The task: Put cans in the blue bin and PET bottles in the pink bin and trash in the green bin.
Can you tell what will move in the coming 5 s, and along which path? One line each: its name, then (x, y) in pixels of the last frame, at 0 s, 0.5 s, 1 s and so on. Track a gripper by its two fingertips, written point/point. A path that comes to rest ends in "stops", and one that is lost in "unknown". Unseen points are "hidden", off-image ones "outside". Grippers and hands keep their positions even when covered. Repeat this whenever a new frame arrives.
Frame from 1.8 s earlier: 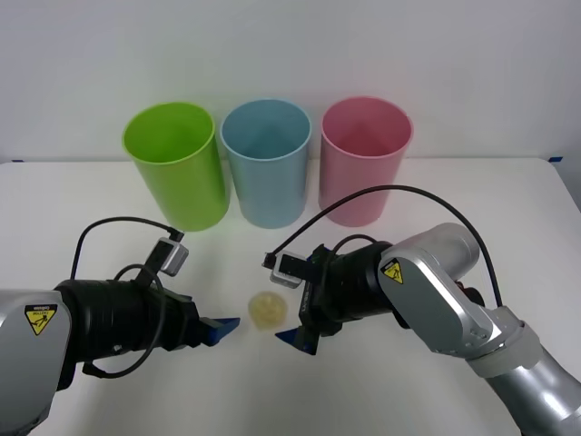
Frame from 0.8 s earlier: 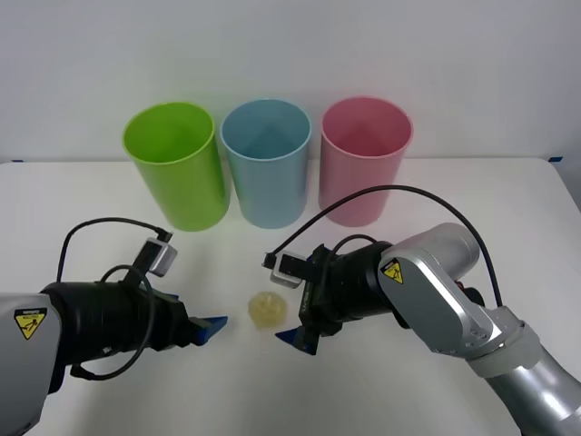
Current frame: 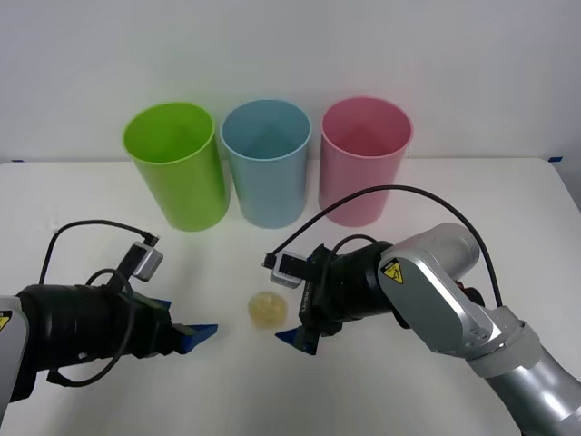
left gripper: (218, 326)/(171, 303) (203, 333)/(160, 307) (188, 342)/(147, 312) (168, 357)/(133, 316) (153, 371)/(120, 324) (142, 381)/(110, 329) (127, 386)/(96, 331) (115, 384)/(84, 330) (97, 384)/(66, 329) (105, 381)/(75, 333) (110, 390)/(86, 333)

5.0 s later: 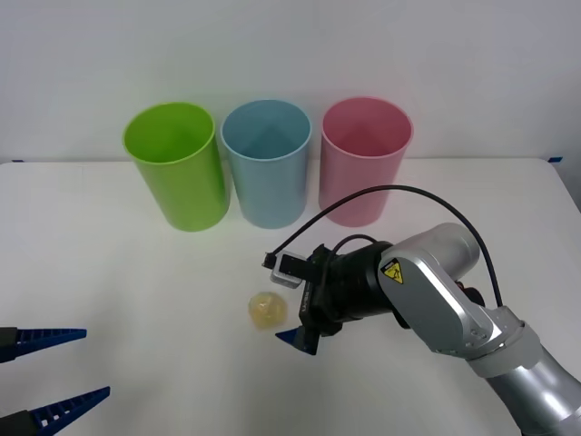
right gripper: (275, 334)/(290, 272) (275, 334)/(290, 272) (275, 334)/(290, 272) (276, 339)/(291, 276) (276, 348)/(291, 284) (273, 338)/(287, 275) (268, 332)/(281, 270) (265, 333)/(280, 271) (264, 337)/(278, 275) (262, 341)/(277, 280) (260, 341)/(276, 282)

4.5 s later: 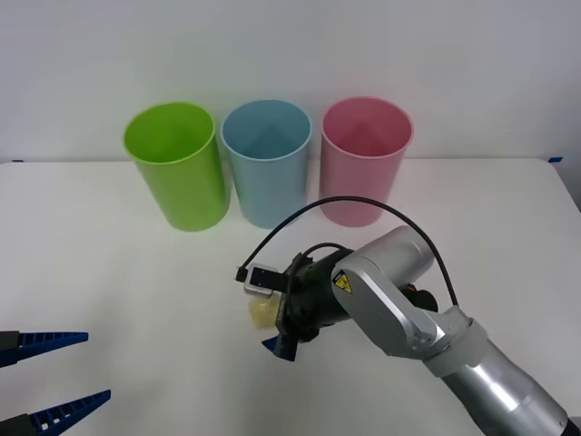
yellow crumpled wrapper ball: (268, 310) (268, 310) (268, 310) (268, 310) (268, 307) (265, 304) (259, 300) (258, 288) (246, 248) (216, 182) (181, 135)
right gripper: (261, 342)/(277, 281) (260, 340)/(275, 282) (259, 339)/(274, 284) (259, 337)/(272, 287) (261, 328)/(271, 294) (260, 322)/(266, 298) (255, 318)/(260, 294) (253, 307)/(258, 284) (238, 268)/(244, 243) (204, 203)/(213, 177) (169, 156)/(180, 131)

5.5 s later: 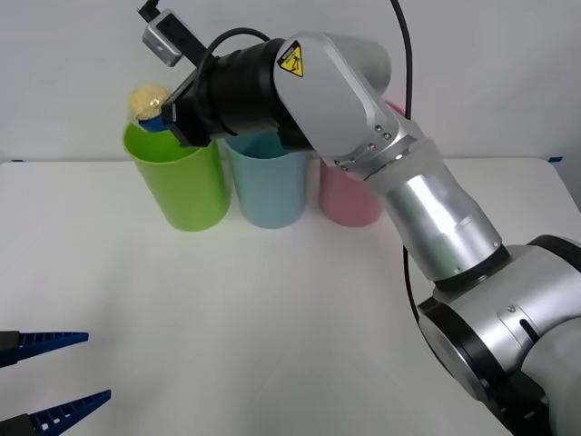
yellow crumpled wrapper ball: (151, 104) (148, 100) (157, 105) (164, 102) (162, 108) (162, 110) (162, 110) (163, 122) hidden hidden hidden
right gripper: (139, 122)/(153, 99) (136, 117)/(151, 97) (145, 122)/(161, 102) (152, 119)/(168, 99) (151, 124)/(166, 104) (151, 126)/(166, 106) (151, 126)/(166, 106) (145, 132)/(173, 97) (133, 133)/(175, 84) (123, 110)/(165, 60) (186, 113)/(232, 62)

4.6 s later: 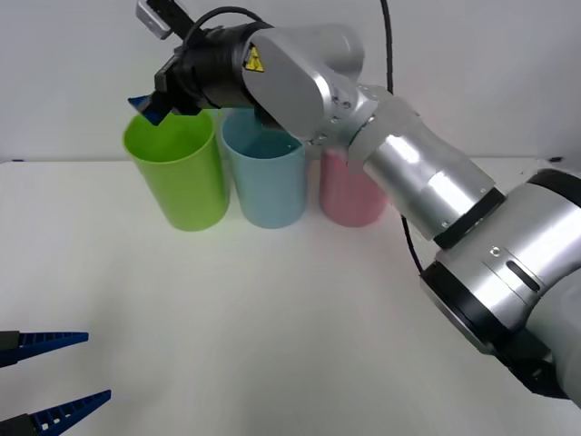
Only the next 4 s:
right gripper: (128, 100)/(172, 50) (201, 119)/(246, 68) (271, 181)/(309, 125) (294, 245)/(319, 183) (308, 285)/(323, 222) (317, 313)/(325, 249) (315, 313)/(323, 249) (329, 285)/(340, 219) (369, 267)/(384, 203)

